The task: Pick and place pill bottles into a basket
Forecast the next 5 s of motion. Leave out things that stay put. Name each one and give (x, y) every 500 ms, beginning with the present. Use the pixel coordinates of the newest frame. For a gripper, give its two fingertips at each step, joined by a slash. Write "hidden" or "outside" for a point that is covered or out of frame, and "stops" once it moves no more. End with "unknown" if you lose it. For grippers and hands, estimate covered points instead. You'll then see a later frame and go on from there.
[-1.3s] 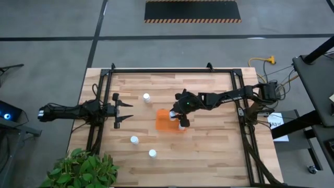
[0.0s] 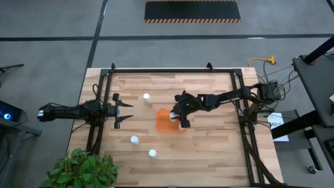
robot's right gripper: (171, 118)/(170, 113) (171, 118)/(170, 113) (171, 119)/(170, 113) (169, 120)/(167, 114) (166, 132)/(163, 126) (160, 144)/(156, 139) (158, 152)/(153, 147) (156, 153)/(152, 148) (158, 155)/(151, 148) (154, 157)/(148, 150) (154, 157)/(148, 151)

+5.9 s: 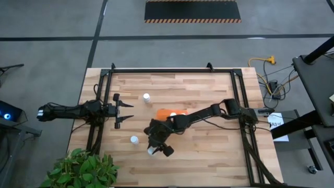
white pill bottle: (151, 150) (148, 144) (154, 133) (160, 123) (168, 122) (171, 124) stops
robot's right gripper: (152, 154)/(148, 150) (147, 146)/(145, 142) (148, 137)/(147, 132) (157, 126)/(158, 120) (168, 124)/(168, 119) (170, 125)/(170, 120) (171, 125)/(172, 120) (171, 127)/(171, 122) (171, 127)/(172, 121) (170, 126)/(170, 120) (167, 115)/(168, 109)

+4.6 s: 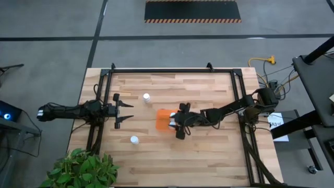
robot's right gripper: (168, 124)/(169, 117) (166, 111)/(167, 105) (160, 101)/(161, 94) (151, 99)/(152, 94) (149, 99)/(150, 90) (149, 99)/(150, 90) (147, 99)/(149, 90) (145, 100)/(146, 90) (146, 100)/(147, 92) (146, 99)/(146, 96) (146, 99)/(146, 96)

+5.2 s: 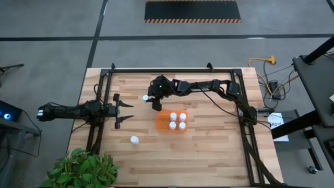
white pill bottle: (146, 99) (146, 110) (148, 121) (157, 119) (163, 114) stops
robot's right gripper: (146, 100)/(146, 97) (145, 111)/(144, 107) (147, 123)/(147, 119) (157, 121)/(156, 117) (163, 115)/(163, 111) (164, 113)/(164, 109) (162, 114)/(162, 110) (162, 114)/(162, 110) (162, 115)/(163, 110) stops

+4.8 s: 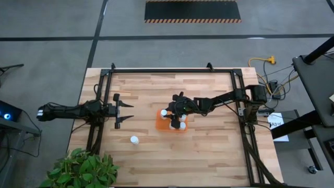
robot's right gripper: (164, 116)/(164, 111) (161, 117)/(161, 112) (161, 117)/(161, 112) (161, 114)/(162, 110) (161, 115)/(162, 109) (161, 113)/(162, 106) (165, 115)/(166, 109) (188, 110)/(188, 102) (207, 106)/(207, 98) (212, 101)/(213, 94) (212, 110)/(212, 103)

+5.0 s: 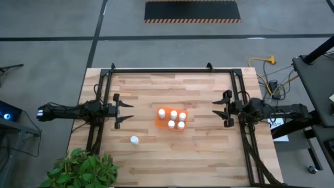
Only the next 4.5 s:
robot's left gripper: (134, 107)/(134, 115) (133, 107)/(134, 115) (132, 104)/(133, 113) (131, 102)/(130, 109) (134, 104)/(133, 112) (138, 117)/(136, 125) (144, 125)/(140, 132) (142, 135)/(137, 142) (140, 138)/(136, 145) (140, 139)/(136, 145)

